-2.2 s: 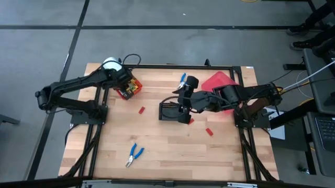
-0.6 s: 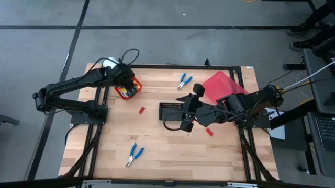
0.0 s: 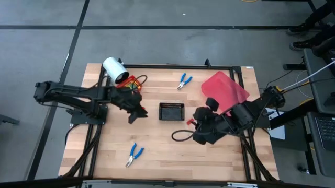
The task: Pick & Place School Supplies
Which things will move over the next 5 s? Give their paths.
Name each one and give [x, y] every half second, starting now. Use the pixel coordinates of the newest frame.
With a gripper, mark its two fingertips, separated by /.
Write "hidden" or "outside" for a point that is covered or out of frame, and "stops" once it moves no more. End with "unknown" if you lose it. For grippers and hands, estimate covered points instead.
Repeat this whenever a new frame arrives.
red plastic tray: [225, 92] [225, 92] [225, 92] [225, 93] [224, 93] [217, 93] [218, 87] stops
robot's right gripper: [190, 121]/[193, 114] [207, 108]/[211, 106] [212, 99]/[213, 98] [211, 100]/[216, 97] [214, 102]/[216, 101] [203, 97]/[204, 97] [204, 88]/[204, 88] [206, 86]/[206, 86] [206, 83]/[207, 83] [198, 80]/[202, 79] [193, 116]/[195, 113]

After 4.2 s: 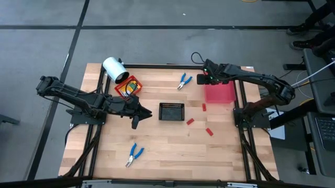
robot's right gripper: [206, 81]/[210, 81] [187, 89]/[190, 87] [199, 128]/[201, 125] [206, 132]/[210, 130] stops

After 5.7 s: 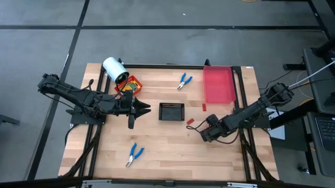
robot's right gripper: [208, 132]/[212, 130] [205, 131]/[209, 129] [204, 131]/[207, 129] [203, 131]/[207, 129] [205, 130]/[209, 129] [206, 130]/[210, 128] [197, 135]/[198, 135] [177, 119]/[177, 119] [175, 115]/[177, 114] [173, 113]/[177, 111] [174, 111]/[178, 110]

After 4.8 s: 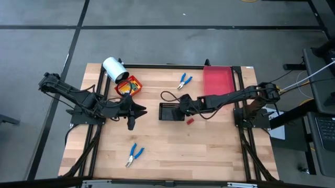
small red eraser: [190, 121] [190, 121] [190, 121] [190, 121] [190, 121] [190, 121] [190, 121] hidden hidden hidden [180, 114]
robot's right gripper: [175, 112]/[179, 110] [175, 110]/[178, 109] [194, 127]/[195, 122] [191, 124]/[192, 119] [191, 121]/[192, 116] [191, 122]/[191, 116] [190, 124]/[190, 118] [189, 125]/[189, 120] [190, 124]/[190, 121] [190, 128]/[191, 126] [175, 114]/[176, 111]

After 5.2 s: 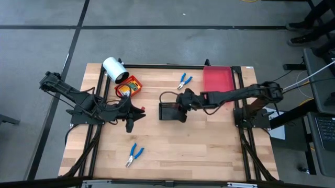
small red eraser: [177, 107] [176, 115] stops
small red eraser: hidden [204, 107] hidden hidden hidden hidden hidden hidden hidden hidden [179, 112]
robot's right gripper: [174, 108]/[175, 105] [178, 109]/[181, 104] [192, 112]/[198, 111] [202, 109]/[208, 109] [201, 110]/[207, 110] [202, 105]/[208, 105] [202, 106]/[208, 105] [202, 108]/[208, 108] [203, 108]/[207, 108] [200, 112]/[202, 112] [184, 122]/[186, 121]

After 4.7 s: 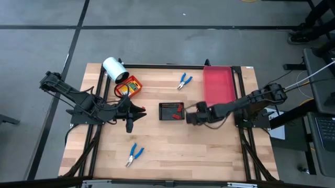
small red eraser: hidden [179, 112] [175, 112] [172, 112] stops
small red eraser: [142, 110] [142, 110] [142, 110] [142, 110] hidden hidden hidden hidden [167, 108] [167, 110] [167, 112]
robot's left gripper: [146, 111]/[146, 114] [146, 111]/[146, 114] [145, 110]/[146, 113] [130, 113]/[132, 114] [136, 109]/[141, 112] [139, 108]/[144, 111] [139, 109]/[144, 113] [146, 112]/[146, 112] [166, 106]/[166, 106] [161, 106]/[162, 108] [131, 139]/[134, 142]
robot's right gripper: [194, 117]/[196, 116] [180, 115]/[183, 115] [173, 108]/[177, 106] [173, 117]/[177, 115] [174, 120]/[178, 118] [176, 120]/[180, 119] [178, 121]/[181, 119] [178, 121]/[182, 119] [179, 115]/[183, 113] [180, 115]/[183, 114] [180, 118]/[183, 116]

